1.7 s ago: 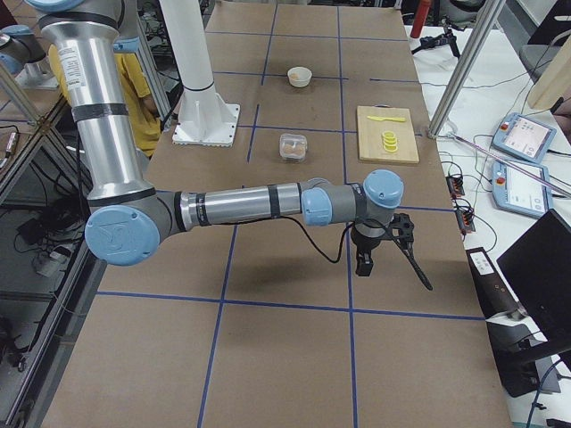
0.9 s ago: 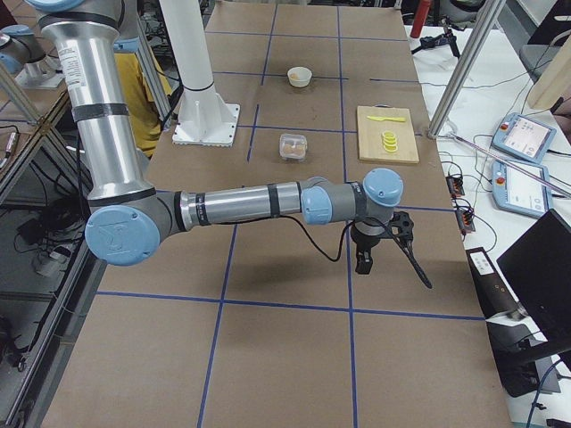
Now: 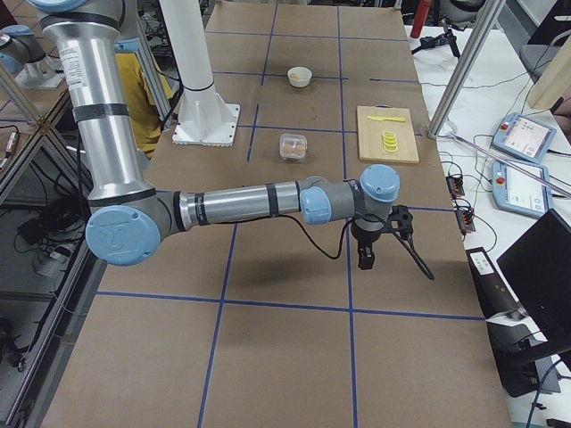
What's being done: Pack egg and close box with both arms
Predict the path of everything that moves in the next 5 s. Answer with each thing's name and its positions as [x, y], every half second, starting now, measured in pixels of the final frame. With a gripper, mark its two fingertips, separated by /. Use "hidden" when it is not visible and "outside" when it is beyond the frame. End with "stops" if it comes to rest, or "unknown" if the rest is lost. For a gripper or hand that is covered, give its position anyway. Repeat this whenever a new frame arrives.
robot's left gripper: outside outside outside/[330, 5] [332, 19]/[324, 25] [325, 40]/[314, 44] [319, 52]/[307, 55] [310, 60]/[299, 61] [308, 66]/[295, 65] [305, 70]/[294, 69] [303, 73]/[293, 72] [302, 74]/[292, 74]

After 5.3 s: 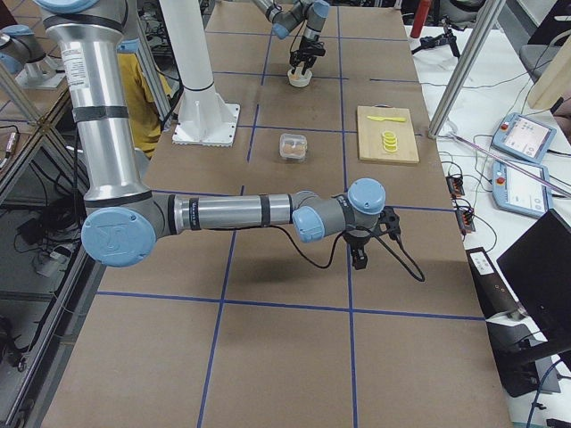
brown egg: [298, 77] [298, 77] [298, 77] [298, 77] [299, 75] [301, 71] [303, 67] [306, 83] [309, 99] [310, 114] [301, 126]
robot's left gripper: [302, 75]/[293, 74] [302, 75]/[293, 74] [301, 76]/[291, 75] [299, 78]/[290, 77] [298, 79]/[289, 78] [297, 78]/[290, 78] [306, 69]/[298, 69] [319, 68]/[312, 70] [320, 87]/[314, 89] [311, 114]/[306, 118] [302, 128]/[296, 132]

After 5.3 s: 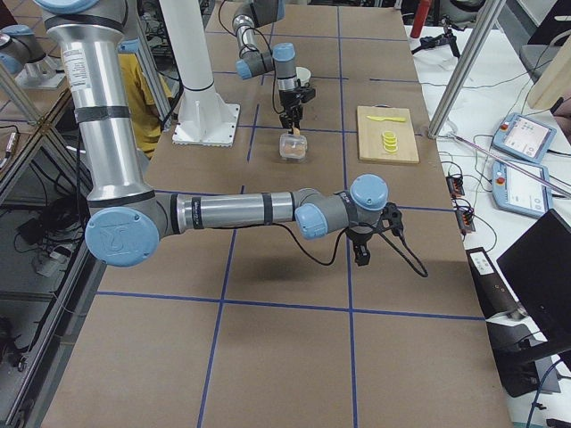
robot's left gripper: [298, 132]/[292, 137] [296, 136]/[290, 140] [296, 136]/[290, 141] [293, 137]/[287, 142] [292, 137]/[286, 142] [296, 133]/[286, 141] [313, 116]/[304, 124] [333, 85]/[324, 92] [345, 60]/[336, 67] [350, 50]/[340, 57] [350, 48]/[340, 55]
robot's right gripper: [351, 234]/[359, 261] [351, 233]/[359, 260] [351, 233]/[359, 260] [351, 233]/[359, 260] [351, 233]/[359, 260] [351, 231]/[358, 258] [351, 228]/[357, 255] [340, 202]/[343, 227] [322, 179]/[322, 195] [309, 173]/[309, 173] [300, 146]/[300, 146]

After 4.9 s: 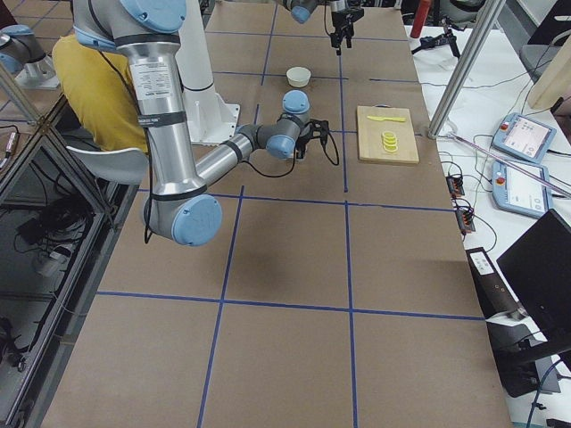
robot's left gripper: [349, 49]/[340, 56] [350, 48]/[340, 55] [351, 43]/[342, 50] [357, 16]/[347, 25] outside/[349, 2] outside outside outside stops
robot's right gripper: [303, 157]/[303, 157] [298, 119]/[298, 119] [310, 118]/[310, 119] [327, 147]/[324, 162] [351, 200]/[351, 225] [356, 246]/[360, 275] [355, 251]/[361, 281] [364, 243]/[372, 273] [368, 239]/[374, 268] [368, 233]/[374, 261] [366, 233]/[370, 262]

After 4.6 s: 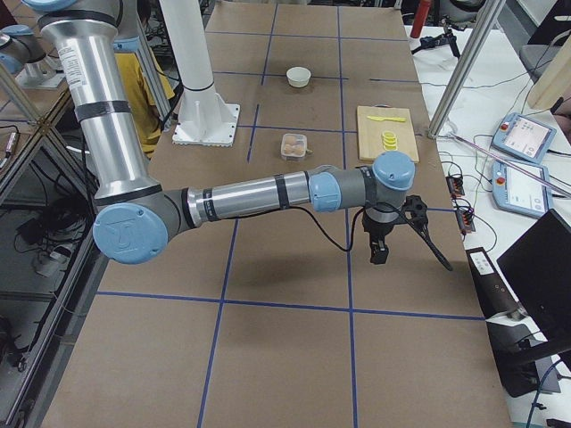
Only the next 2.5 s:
robot's right gripper: [368, 233]/[374, 261] [364, 234]/[368, 263] [352, 244]/[355, 272] [348, 247]/[350, 274] stops

